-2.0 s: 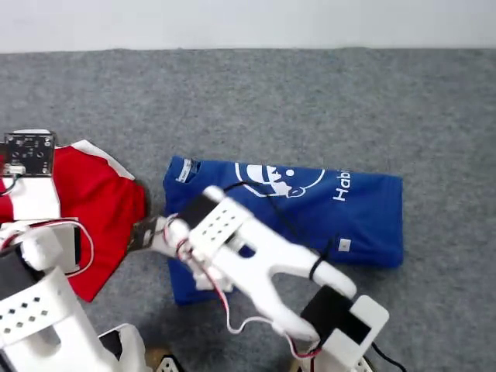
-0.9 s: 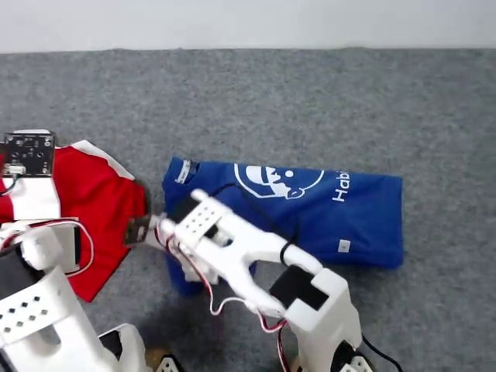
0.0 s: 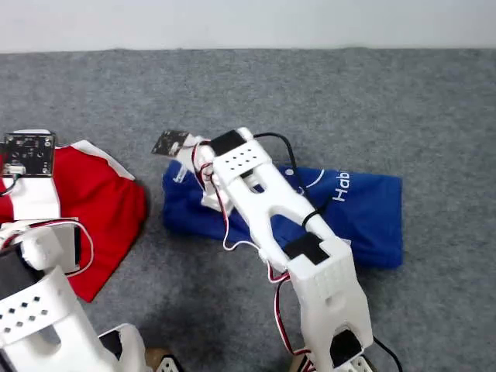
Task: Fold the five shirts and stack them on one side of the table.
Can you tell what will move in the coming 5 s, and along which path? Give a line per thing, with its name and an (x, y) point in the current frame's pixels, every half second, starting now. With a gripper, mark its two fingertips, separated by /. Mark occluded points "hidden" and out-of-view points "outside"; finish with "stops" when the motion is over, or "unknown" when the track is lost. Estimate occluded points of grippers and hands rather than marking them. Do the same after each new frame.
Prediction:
blue shirt with white print: (284, 210) (284, 210) (284, 210) (284, 210) (284, 210) (284, 210) (304, 213) (324, 217) (340, 219) (337, 216) (303, 210)
right gripper: (230, 214)/(236, 210) (240, 201)/(246, 197) (245, 212)/(259, 201) (243, 193)/(262, 180) (300, 200)/(324, 191) (372, 215)/(401, 212) (397, 220)/(419, 218) (423, 226)/(436, 225) (442, 225)/(449, 225) (419, 201)/(425, 201) (329, 183)/(335, 181)

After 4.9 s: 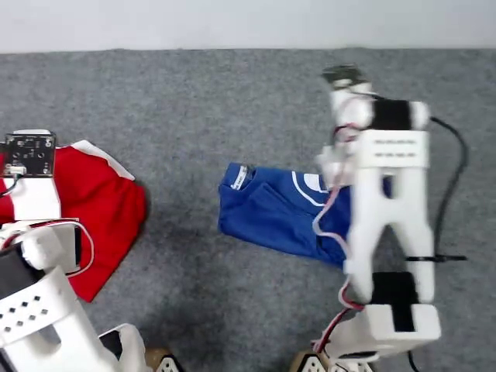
blue shirt with white print: (308, 211) (285, 208) (278, 205) stops
right gripper: (341, 182)/(347, 181) (280, 185)/(286, 182) (252, 182)/(258, 178) (254, 178)/(271, 168) (248, 201)/(268, 188) (250, 210)/(270, 197) (268, 195)/(288, 184) (277, 200)/(298, 191) (246, 212)/(265, 198) (218, 221)/(235, 204) (226, 212)/(242, 198)

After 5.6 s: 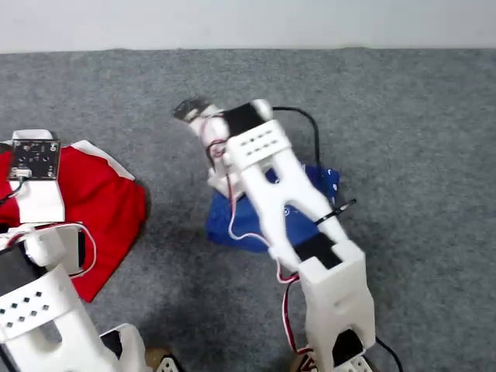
blue shirt with white print: (274, 205) (274, 205) (274, 205) (274, 205) (274, 205) (305, 218) (342, 199) (344, 199) (344, 199) (346, 198) (350, 195)
right gripper: (236, 201)/(250, 190) (258, 216)/(281, 202) (291, 224)/(322, 214) (308, 227)/(346, 226) (305, 232)/(329, 223) (342, 238)/(356, 232) (380, 201)/(390, 194) (371, 194)/(392, 185) (346, 190)/(374, 194) (343, 196)/(368, 207) (351, 197)/(366, 203)

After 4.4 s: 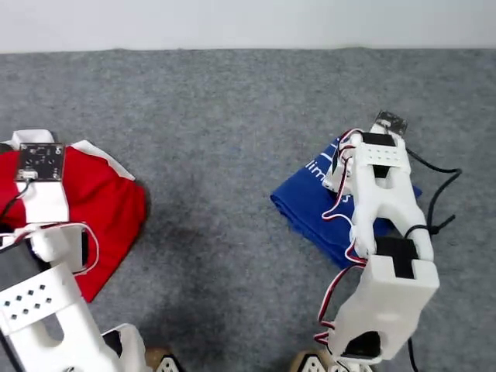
blue shirt with white print: (345, 199) (349, 196) (362, 195) (409, 204) (456, 213) (476, 215) (477, 213) (477, 212) (476, 215) (474, 219) (473, 222)
right gripper: (342, 196)/(368, 208) (350, 197)/(366, 204) (367, 199)/(374, 202) (420, 207)/(425, 211) (474, 215)/(476, 219) (494, 218)/(494, 222) (494, 218)/(494, 222) (494, 217)/(494, 222) outside outside outside

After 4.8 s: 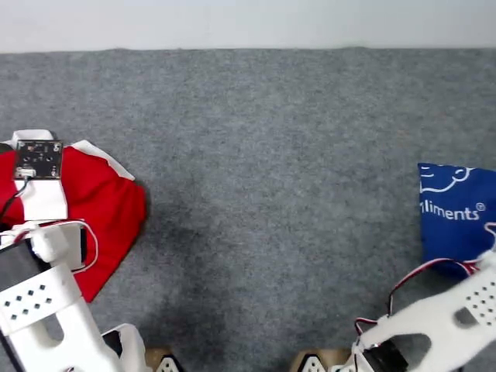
red shirt: (71, 212) (71, 212) (71, 212) (71, 212) (71, 212) (71, 212) (70, 208) (69, 195) (106, 191) (178, 203) (184, 208)
left gripper: (74, 239)/(61, 239) (76, 242)/(63, 240) (78, 244)/(64, 242) (80, 246)/(65, 243) (100, 257)/(76, 251) (119, 268)/(88, 258) (116, 259)/(91, 250) (119, 215)/(112, 212) (204, 191)/(198, 187) (299, 206)/(290, 200) (254, 196)/(228, 182)
right gripper: outside outside outside outside outside (415, 295)/(439, 284) (418, 296)/(443, 285) (423, 293)/(451, 286) (425, 291)/(453, 285) (416, 287)/(445, 281) (369, 272)/(397, 263)

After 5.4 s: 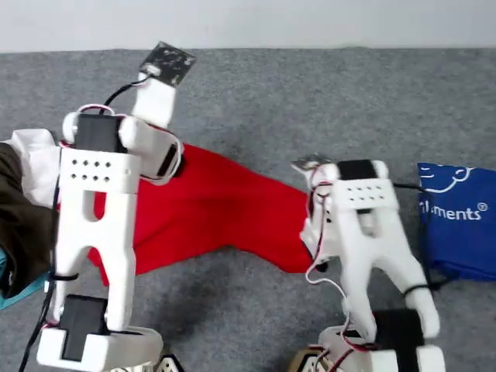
red shirt: (184, 208) (184, 208) (185, 208) (188, 207) (192, 206) (192, 206) (193, 206) (199, 202) (205, 187) (216, 165) (228, 141)
left gripper: (178, 174)/(142, 162) (161, 188)/(121, 175) (147, 203)/(107, 189) (141, 237)/(101, 224) (148, 281)/(107, 268) (153, 292)/(112, 275) (149, 287)/(117, 272) (129, 265)/(121, 262) (102, 225)/(94, 221) (61, 161)/(56, 159) (17, 90)/(16, 92)
right gripper: (321, 270)/(348, 252) (295, 262)/(314, 244) (303, 247)/(315, 237) (314, 233)/(322, 228) (324, 225)/(332, 220) (324, 227)/(332, 222) (327, 227)/(334, 223) (336, 221)/(344, 216) (349, 181)/(356, 177) (383, 129)/(401, 120) (424, 75)/(453, 57)

